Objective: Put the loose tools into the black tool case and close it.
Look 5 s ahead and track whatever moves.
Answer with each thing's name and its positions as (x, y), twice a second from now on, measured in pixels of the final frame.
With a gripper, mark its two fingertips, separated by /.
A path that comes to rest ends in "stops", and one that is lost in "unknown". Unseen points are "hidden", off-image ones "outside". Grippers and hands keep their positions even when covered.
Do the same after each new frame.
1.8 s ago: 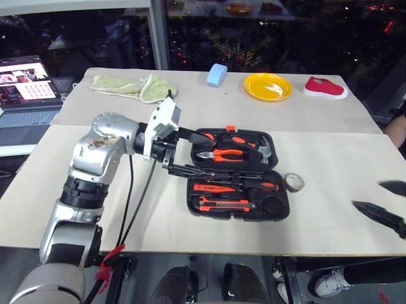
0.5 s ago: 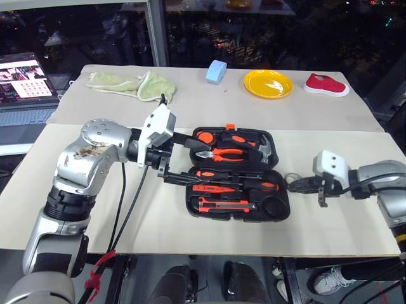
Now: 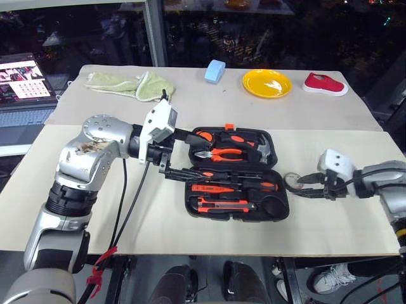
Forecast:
roll of black tape: (292, 182) (303, 186) (288, 193) (279, 206) (279, 211) (279, 210) (277, 210) (276, 213) (276, 215) (275, 218) (277, 219)
black tool case: (235, 175) (235, 175) (236, 175) (240, 176) (242, 177) (241, 177) (240, 177) (239, 179) (238, 181) stops
left gripper: (213, 145)/(211, 178) (217, 149)/(214, 183) (221, 161)/(215, 195) (222, 162)/(216, 197) (215, 163)/(210, 193) (197, 168)/(195, 183) (186, 175)/(186, 178) (186, 187)/(186, 189) (186, 198)/(186, 200) (186, 199)/(186, 201) (188, 186)/(188, 189)
right gripper: (297, 181)/(292, 192) (301, 189)/(296, 197) (287, 198)/(281, 205) (274, 205)/(271, 221) (278, 197)/(279, 221) (289, 190)/(289, 202) (297, 186)/(296, 188) (294, 199)/(293, 201) (291, 212)/(290, 214) (288, 212)/(288, 214) (289, 194)/(288, 196)

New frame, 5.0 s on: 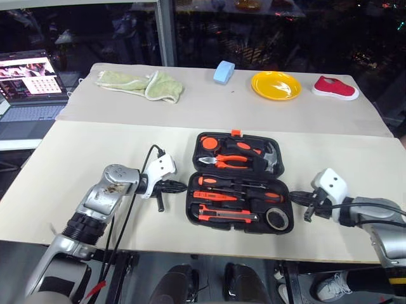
roll of black tape: (277, 219) (278, 222) (277, 237) (279, 238) (280, 239) (278, 237) (278, 239) (279, 234) (279, 209) (273, 213) (265, 213)
black tool case: (239, 184) (240, 187) (237, 199) (237, 201) (238, 202) (236, 201) (237, 200) (238, 194) (242, 167) (242, 169) (236, 178)
left gripper: (188, 186)/(188, 189) (188, 197)/(188, 199) (184, 209)/(184, 212) (191, 186)/(189, 189) (195, 168)/(193, 171) (198, 172)/(195, 175) (193, 169)/(192, 172) (193, 165)/(192, 168) (194, 148)/(193, 151) (193, 149)/(193, 152) (187, 153)/(189, 156)
right gripper: (289, 194)/(288, 196) (291, 205)/(290, 208) (288, 217)/(287, 220) (295, 191)/(286, 195) (297, 170)/(282, 175) (278, 171)/(270, 175) (279, 170)/(274, 174) (281, 166)/(276, 169) (283, 148)/(281, 150) (287, 153)/(285, 156) (287, 169)/(283, 173)

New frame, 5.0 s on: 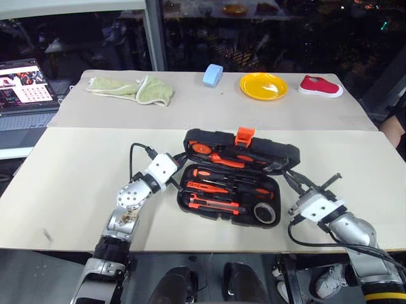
black tool case: (236, 178) (231, 193) (236, 197) (236, 194) (239, 195) (238, 195) (238, 195) (239, 195) (239, 194) (236, 192) (236, 192)
left gripper: (187, 153)/(189, 156) (141, 143)/(157, 159) (181, 140)/(188, 151) (198, 162)/(198, 166) (197, 188)/(196, 190) (221, 187)/(219, 190) (232, 187)/(231, 189) (234, 187)/(233, 189) (235, 186)/(233, 188) (241, 188)/(240, 190) (245, 190)/(244, 192)
right gripper: (287, 169)/(283, 173) (311, 221)/(302, 238) (277, 240)/(274, 246) (264, 221)/(263, 224) (275, 205)/(275, 207) (275, 221)/(274, 223) (268, 217)/(267, 220) (266, 217)/(265, 219) (265, 213)/(265, 216) (266, 213)/(265, 215) (269, 219)/(268, 221)

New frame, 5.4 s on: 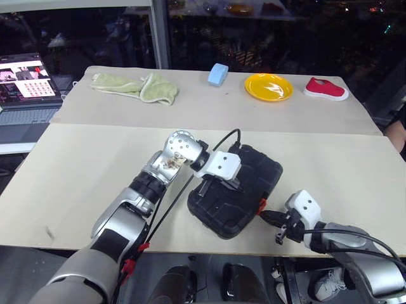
right gripper: (260, 212)/(259, 215) (258, 212)/(257, 214) (263, 209)/(259, 214) (268, 207)/(262, 214) (268, 204)/(258, 215) (265, 204)/(256, 214) (265, 205)/(257, 213) (266, 203)/(258, 211) (266, 201)/(258, 210) (271, 193)/(258, 206) (269, 194)/(259, 205)

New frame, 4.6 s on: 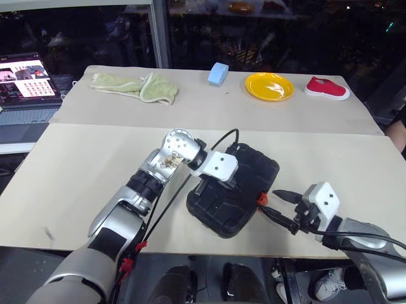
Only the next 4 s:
right gripper: (272, 191)/(258, 206) (269, 195)/(260, 205) (265, 199)/(261, 204) (261, 201)/(261, 203) (262, 200)/(261, 202) (267, 197)/(266, 199) (266, 197)/(265, 199) (275, 199)/(274, 201) (263, 201)/(263, 203)

